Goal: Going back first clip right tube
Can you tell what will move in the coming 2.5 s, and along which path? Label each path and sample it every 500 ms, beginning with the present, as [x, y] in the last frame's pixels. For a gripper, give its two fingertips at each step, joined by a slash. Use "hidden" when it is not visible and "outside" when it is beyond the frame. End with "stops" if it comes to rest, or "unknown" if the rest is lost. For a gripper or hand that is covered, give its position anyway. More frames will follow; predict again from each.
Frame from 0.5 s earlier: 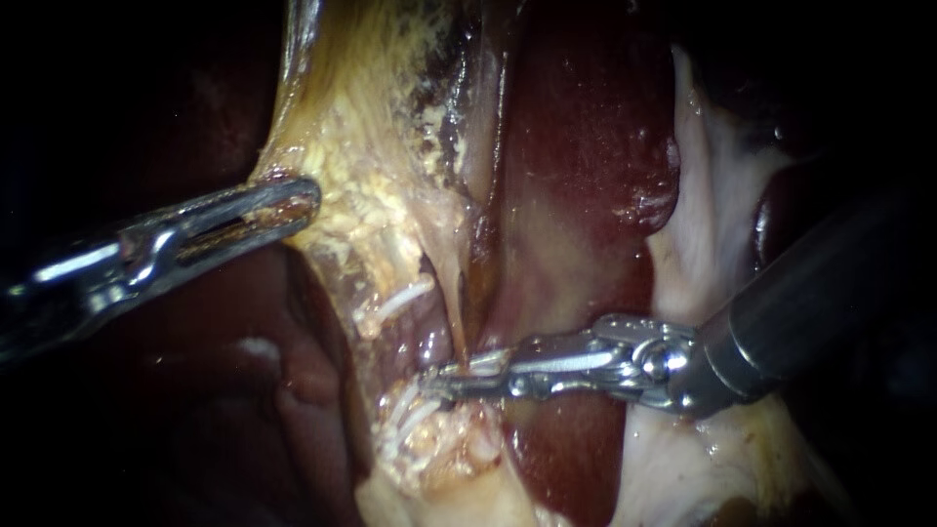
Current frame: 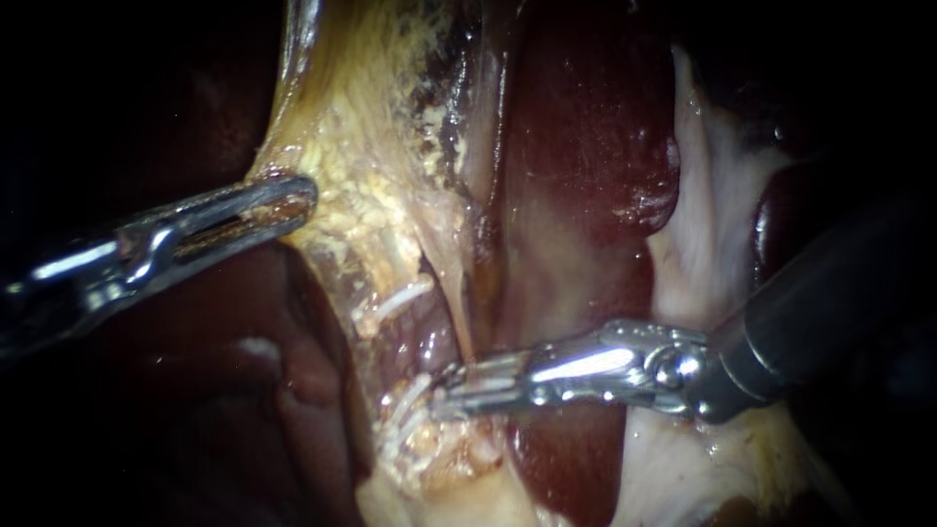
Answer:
yellowish gallbladder: [385, 129] [382, 129] [381, 129] [387, 130] [404, 133] [417, 135]
left gripper: [315, 187]/[309, 208] [310, 187]/[305, 208] [309, 187]/[304, 208] [324, 189]/[319, 209] [363, 192]/[358, 211] [394, 195]/[389, 212]
right gripper: [439, 382]/[433, 407] [470, 348]/[451, 416] [498, 326]/[492, 408] [523, 303]/[524, 395] [541, 278]/[541, 372] [555, 258]/[555, 354]

